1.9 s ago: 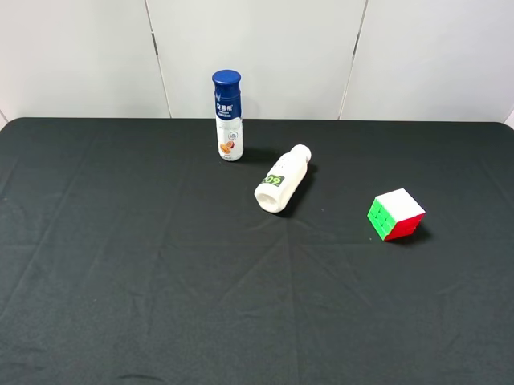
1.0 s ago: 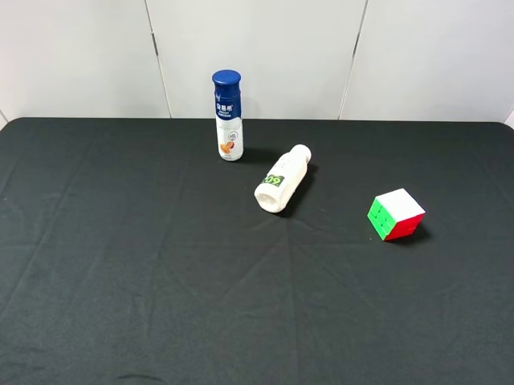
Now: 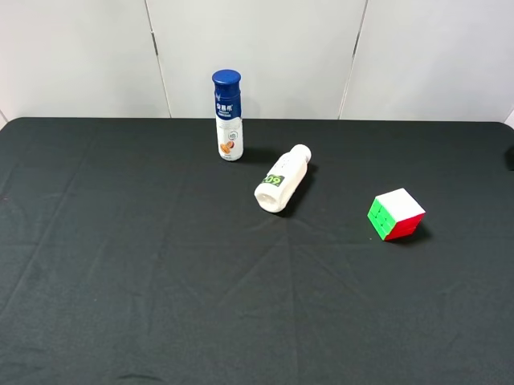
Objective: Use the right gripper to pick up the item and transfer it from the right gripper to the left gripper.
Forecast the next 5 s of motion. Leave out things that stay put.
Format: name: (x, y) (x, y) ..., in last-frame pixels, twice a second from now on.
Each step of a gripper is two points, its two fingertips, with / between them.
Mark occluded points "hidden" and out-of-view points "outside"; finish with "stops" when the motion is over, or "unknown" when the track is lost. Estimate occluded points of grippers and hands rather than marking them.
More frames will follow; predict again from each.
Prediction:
Rubik's cube: (396, 215) (396, 215) (396, 215) (396, 215) (396, 215) (396, 215) (396, 215) (404, 201) (406, 164) (406, 135) (362, 144)
right gripper: (508, 166)/(512, 152) (437, 159)/(479, 147) (395, 184)/(445, 168) (380, 208)/(429, 189) (375, 222)/(422, 202) (373, 228)/(420, 207) (378, 225)/(414, 208) (386, 210)/(420, 195) (384, 173)/(422, 160) (382, 143)/(420, 134) (342, 155)/(374, 143)

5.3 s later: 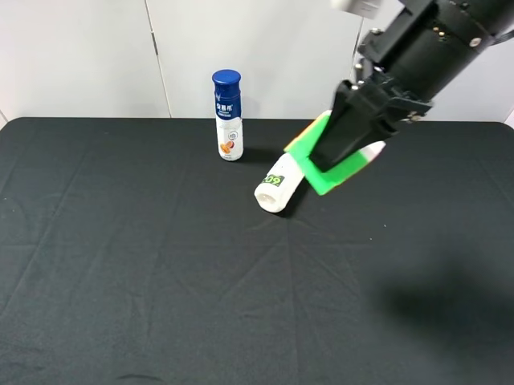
Rubik's cube: (335, 151) (299, 142) (280, 121) (270, 113) (269, 111) (269, 112) (269, 112) (269, 110) (268, 106) (268, 106) (269, 111)
left gripper: outside outside outside (91, 181)/(46, 98) (203, 173)/(163, 94) (247, 166)/(208, 87) (276, 158)/(236, 80) (280, 144)/(244, 83) (277, 138)/(247, 87) (278, 138)/(248, 87) (276, 142)/(248, 92)
right gripper: (317, 165)/(345, 151) (279, 154)/(311, 144) (258, 133)/(292, 126) (248, 123)/(282, 119) (247, 121)/(281, 117) (248, 120)/(281, 116) (248, 119)/(281, 116) (247, 116)/(281, 114) (242, 108)/(285, 112) (235, 96)/(295, 110) (249, 87)/(304, 107)

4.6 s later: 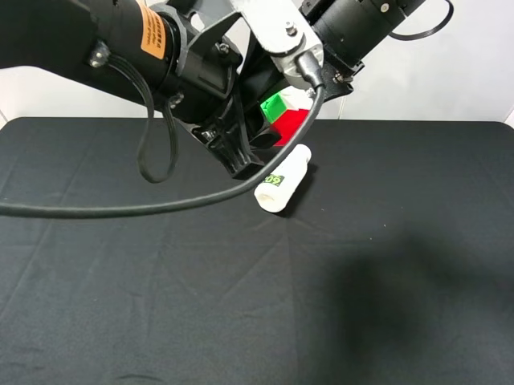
Rubik's cube: (268, 107) (269, 112) (269, 114) (269, 114) (269, 114) (269, 114) (269, 114) (269, 114) (258, 125) (218, 123) (141, 111)
left gripper: (278, 138)/(248, 87) (276, 143)/(248, 93) (275, 145)/(247, 95) (275, 145)/(247, 95) (275, 145)/(247, 95) (275, 145)/(247, 95) (275, 145)/(247, 95) (275, 145)/(247, 95) (263, 157)/(235, 105) (222, 153)/(194, 105) (147, 133)/(115, 100)
right gripper: (235, 96)/(296, 111) (252, 84)/(306, 107) (311, 37)/(355, 65) outside outside outside outside outside outside outside outside

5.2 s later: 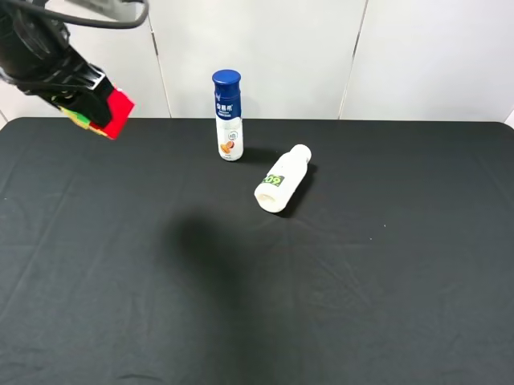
Rubik's cube: (96, 107) (109, 153) (127, 187) (133, 196) stops
left gripper: (107, 123)/(71, 101) (119, 164)/(85, 149) (136, 197)/(106, 184) (143, 204)/(110, 192) (149, 205)/(98, 192) (130, 129)/(71, 114) (80, 112)/(10, 92) (20, 229)/(0, 201) outside outside outside

